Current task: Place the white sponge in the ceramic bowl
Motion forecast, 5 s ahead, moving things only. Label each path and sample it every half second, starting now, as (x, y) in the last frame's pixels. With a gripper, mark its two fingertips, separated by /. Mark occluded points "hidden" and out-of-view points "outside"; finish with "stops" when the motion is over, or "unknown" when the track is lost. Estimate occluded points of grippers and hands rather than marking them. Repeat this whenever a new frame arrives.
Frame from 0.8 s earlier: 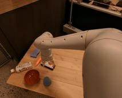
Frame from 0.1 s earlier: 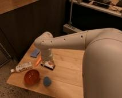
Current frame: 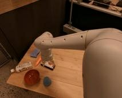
robot's right gripper: (42, 64)/(54, 63) (42, 64)/(54, 63) (42, 64)/(54, 63) (42, 64)/(54, 63) (42, 64)/(54, 63) (36, 59)/(47, 57) (31, 51)/(41, 50) (27, 50)/(37, 50) (28, 50)/(37, 51) (29, 52)/(38, 52) (30, 53)/(39, 54)

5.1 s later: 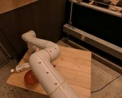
blue-grey sponge: (35, 53) (35, 53) (34, 52) (34, 52) (34, 61) (34, 69) (33, 76) (33, 80) (33, 77) (34, 75) (34, 74)
red-brown ceramic bowl: (32, 77) (32, 77) (32, 77) (32, 77) (32, 77) (32, 77) (32, 77) (32, 77) (32, 77) (31, 76) (33, 74)
robot's right gripper: (31, 53)/(39, 54) (33, 55)/(35, 55) (33, 51)/(34, 51) (35, 51)/(36, 51) (36, 60)/(37, 60) (35, 68)/(36, 67) (33, 74)/(34, 74) (33, 78)/(34, 77) (29, 78)/(38, 72) (28, 78)/(40, 69) (27, 76)/(40, 68)

